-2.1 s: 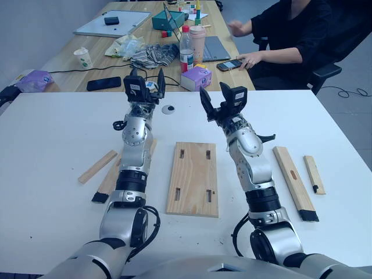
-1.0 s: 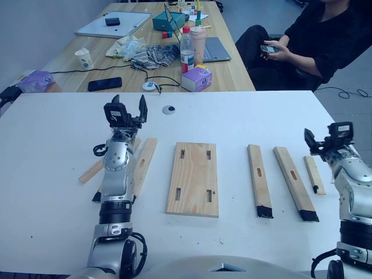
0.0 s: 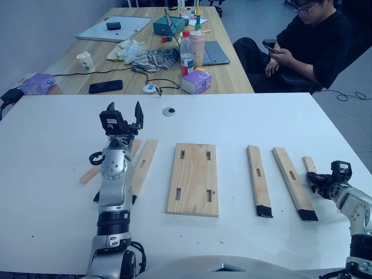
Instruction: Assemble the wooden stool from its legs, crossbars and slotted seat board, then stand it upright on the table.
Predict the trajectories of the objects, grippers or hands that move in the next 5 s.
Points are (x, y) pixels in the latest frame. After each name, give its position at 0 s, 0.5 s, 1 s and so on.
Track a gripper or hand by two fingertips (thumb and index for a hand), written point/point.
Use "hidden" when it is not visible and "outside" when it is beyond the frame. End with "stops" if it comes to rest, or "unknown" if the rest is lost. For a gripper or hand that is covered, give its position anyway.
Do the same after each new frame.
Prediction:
wooden crossbar with black tape: (313, 175) (305, 129) (250, 113) (206, 99) (206, 99) (162, 111) (130, 136) (128, 149) (127, 152) (131, 151) (125, 151)
left gripper: (113, 102)/(138, 101) (126, 96)/(150, 96) (168, 89)/(182, 89) (202, 83)/(207, 83) (201, 84)/(204, 83) (157, 99)/(161, 98) (126, 125)/(130, 124) (124, 139)/(128, 138) (124, 144)/(128, 142) (128, 143)/(134, 143) (126, 161)/(137, 163)
right gripper: (307, 173)/(319, 174) (299, 132)/(312, 131) (245, 117)/(256, 111) (202, 105)/(211, 95) (201, 106)/(211, 96) (215, 107)/(228, 95) (228, 109)/(244, 98) (229, 114)/(244, 103) (226, 119)/(240, 108) (226, 120)/(239, 109) (224, 124)/(237, 113)
hand on the left: (269, 69)/(267, 76) (276, 85)/(278, 91) (276, 84)/(278, 89) (276, 83)/(279, 88) (277, 84)/(280, 89) (277, 84)/(280, 89) (277, 84)/(279, 89) (275, 85)/(278, 90) stops
hand on the right: (280, 50)/(269, 52) (281, 49)/(273, 53) (283, 48)/(274, 52) (285, 47)/(276, 51) (286, 48)/(277, 52) (286, 48)/(277, 52) (285, 49)/(277, 52) (284, 50)/(275, 54) (282, 52)/(273, 56) (282, 53)/(274, 58) (281, 50)/(273, 55)

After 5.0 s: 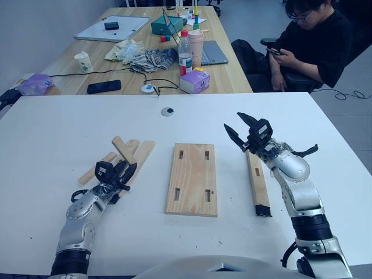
wooden crossbar with black tape: (125, 151) (132, 149) (139, 146) (147, 138) (161, 110) (176, 92) (192, 89) (206, 102) (203, 146) (200, 159) (200, 164)
wooden leg with black tip: (133, 171) (139, 168) (144, 164) (155, 156) (188, 128) (213, 109) (228, 104) (240, 114) (237, 152) (234, 162) (235, 166)
left gripper: (126, 161)/(137, 163) (129, 164)/(141, 167) (133, 166)/(144, 171) (141, 165)/(153, 171) (167, 149)/(177, 155) (182, 142)/(190, 149) (179, 149)/(186, 158) (174, 157)/(180, 166) (168, 161)/(175, 171) stops
right gripper: (224, 124)/(237, 113) (225, 125)/(239, 115) (227, 126)/(241, 116) (226, 125)/(239, 117) (212, 112)/(220, 111) (208, 103)/(213, 105) (218, 100)/(223, 99) (226, 113)/(231, 108) (223, 156)/(226, 146) (220, 169)/(223, 156) (221, 177)/(223, 160)
hand on the left: (273, 86)/(276, 91) (278, 59)/(279, 60) (283, 33)/(283, 29) (287, 12)/(287, 4) (287, 12)/(288, 4) (287, 12)/(288, 4) (287, 12)/(288, 4) (287, 12)/(287, 4) (286, 13)/(286, 5) (286, 16)/(287, 8) (287, 19)/(289, 12)

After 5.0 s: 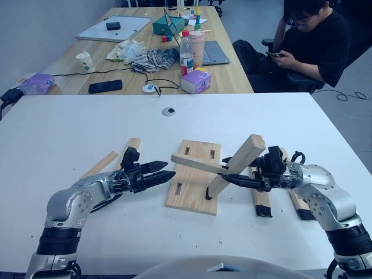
wooden crossbar with black tape: (200, 164) (189, 175) (189, 176) (189, 176) (189, 176) (189, 176) (189, 176) (189, 176) (189, 176) (189, 176) (185, 176)
wooden leg with black tip: (235, 166) (224, 177) (225, 180) (225, 180) (225, 180) (225, 180) (225, 180) (225, 180) (225, 180) (224, 180) (221, 180)
wooden leg with black tip: (295, 183) (295, 183) (295, 183) (296, 183) (250, 149) (185, 107) (174, 116) (170, 126) (151, 148) (145, 157) (143, 158)
smartphone: (275, 55) (273, 56) (274, 55) (276, 55) (282, 53) (290, 49) (290, 49) (284, 50) (278, 52) stops
left gripper: (168, 163)/(176, 173) (161, 168)/(170, 177) (147, 170)/(157, 180) (144, 160)/(156, 169) (157, 135)/(167, 144) (178, 105)/(181, 115) (184, 101)/(182, 109) (178, 113)/(179, 120) (157, 135)/(159, 140) (151, 146)/(151, 155) (154, 149)/(153, 163)
right gripper: (221, 177)/(223, 160) (215, 187)/(218, 169) (246, 183)/(252, 161) (274, 184)/(287, 174) (245, 159)/(259, 150) (189, 127)/(200, 112) (181, 137)/(191, 121) (186, 134)/(194, 119) (212, 121)/(220, 106) (217, 121)/(225, 107) (217, 124)/(225, 110)
hand on the left: (287, 19)/(289, 12) (286, 21)/(289, 15) (288, 20)/(292, 16) (292, 22)/(295, 18) (299, 22)/(304, 21) (308, 22)/(315, 24) (310, 24)/(318, 23) (306, 25)/(314, 23) (301, 27)/(309, 24) (302, 26)/(310, 25) (300, 27)/(306, 26)
hand on the right: (280, 52)/(271, 57) (276, 55)/(270, 59) (278, 55)/(272, 58) (280, 55)/(275, 59) (287, 52)/(280, 56) (297, 48)/(287, 52) (296, 47)/(287, 51) (289, 49)/(281, 53) (283, 51)/(276, 54) (285, 51)/(277, 55) (283, 53)/(276, 57)

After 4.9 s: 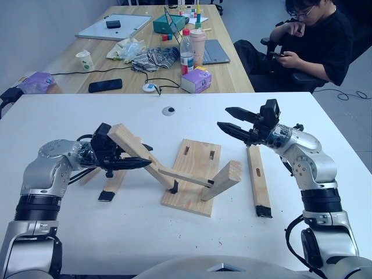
slotted wooden seat board: (193, 177) (189, 176) (186, 174) (183, 173) (182, 171) (182, 171) (183, 171) (184, 171) (189, 169) stops
wooden crossbar with black tape: (186, 177) (181, 173) (178, 172) (175, 171) (176, 169) (178, 169) (178, 169) (182, 171) (189, 170) (194, 169) (193, 169)
wooden leg with black tip: (222, 180) (218, 177) (215, 175) (211, 172) (212, 168) (214, 166) (214, 166) (217, 167) (224, 166) (229, 163) (229, 162)
wooden leg with black tip: (143, 158) (145, 158) (142, 159) (139, 161) (140, 162) (142, 163) (142, 163) (148, 165) (154, 164) (160, 165) (159, 165)
left gripper: (153, 149)/(152, 162) (158, 151)/(154, 167) (155, 154)/(152, 169) (153, 156)/(149, 172) (153, 156)/(151, 172) (154, 157)/(153, 173) (154, 157)/(153, 173) (160, 160)/(159, 176) (167, 159)/(166, 175) (165, 179)/(165, 196) (152, 162)/(159, 181)
right gripper: (217, 123)/(226, 109) (217, 127)/(224, 114) (203, 114)/(212, 101) (188, 101)/(199, 88) (169, 135)/(174, 116) (170, 163)/(169, 150) (169, 170)/(169, 162) (171, 173)/(171, 166) (174, 169)/(175, 163) (199, 67)/(205, 59) (235, 154)/(239, 140)

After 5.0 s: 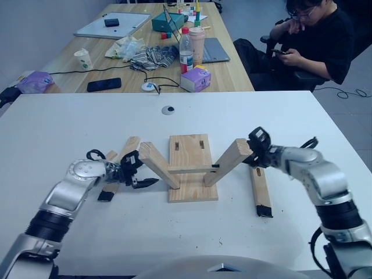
slotted wooden seat board: (192, 168) (190, 170) (188, 171) (188, 172) (196, 166) (196, 165) (195, 172) (199, 175) stops
wooden crossbar with black tape: (193, 169) (210, 161) (215, 158) (215, 159) (225, 134) (224, 130) (199, 124) (192, 125) stops
plain wooden crossbar: (98, 167) (98, 167) (98, 167) hidden (98, 167) (98, 167) (98, 167) hidden (98, 167) (98, 166) (123, 125)
wooden leg with black tip: (229, 162) (232, 144) (232, 138) (233, 138) (215, 115) (210, 111) (219, 116) stops
wooden leg with black tip: (159, 165) (188, 173) (197, 176) (199, 177) (239, 144) (243, 138) (180, 122) (167, 123) stops
left gripper: (151, 160)/(159, 180) (179, 185)/(180, 208) (154, 137)/(164, 156) (146, 134)/(157, 150) (166, 172)/(167, 195) (155, 137)/(165, 152) (165, 157)/(172, 174) (141, 147)/(152, 164) (83, 162)/(100, 170) (89, 170)/(98, 174) (112, 130)/(121, 138)
right gripper: (237, 160)/(241, 145) (216, 145)/(226, 134) (233, 146)/(243, 135) (226, 195)/(229, 179) (237, 153)/(248, 141) (229, 179)/(235, 166) (219, 170)/(226, 159) (226, 160)/(235, 150) (235, 156)/(246, 147) (239, 146)/(250, 137) (245, 58)/(258, 54)
hand on the left: (298, 24)/(304, 25) (302, 26)/(312, 24) (300, 25)/(310, 21) (298, 24)/(305, 24) (302, 25)/(308, 28) (299, 24)/(305, 26) (298, 26)/(304, 28) (299, 26)/(305, 28) (298, 26)/(304, 28) (299, 27)/(305, 28) (299, 24)/(305, 25)

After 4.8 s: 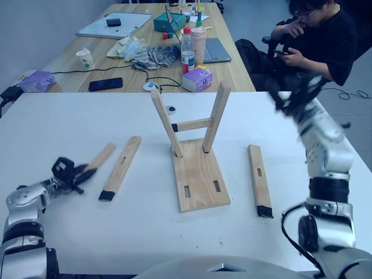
plain wooden crossbar: (98, 161) (151, 84) (189, 37) (232, 54) (284, 94) (281, 127) (280, 153) (289, 153) (297, 152) stops
wooden leg with black tip: (260, 181) (260, 181) (260, 181) (260, 181) (260, 180) (262, 178) (265, 176) (275, 174) (285, 172) (288, 169) (287, 170)
left gripper: (89, 165)/(97, 169) (139, 91)/(149, 103) (171, 49)/(183, 64) (154, 46)/(172, 60) (118, 38)/(142, 50) (105, 42)/(127, 47) (95, 45)/(115, 45) (97, 47)/(117, 47) stops
right gripper: (267, 81)/(283, 76) (219, 31)/(229, 28) (190, 2)/(197, 2) (228, 28)/(234, 29) (281, 77)/(287, 77) (279, 112)/(284, 114) (278, 142)/(283, 144) (282, 147)/(290, 149) (286, 152)/(297, 155) (278, 161)/(295, 159) (278, 177)/(298, 177)
hand on the left: (299, 25)/(305, 25) (300, 22)/(306, 26) (300, 22)/(304, 28) (297, 23)/(301, 31) (295, 26)/(298, 35) (292, 31)/(294, 41) (290, 35)/(291, 45) (293, 32)/(295, 39) (296, 29)/(300, 34) (296, 20)/(301, 26) (294, 26)/(298, 31)

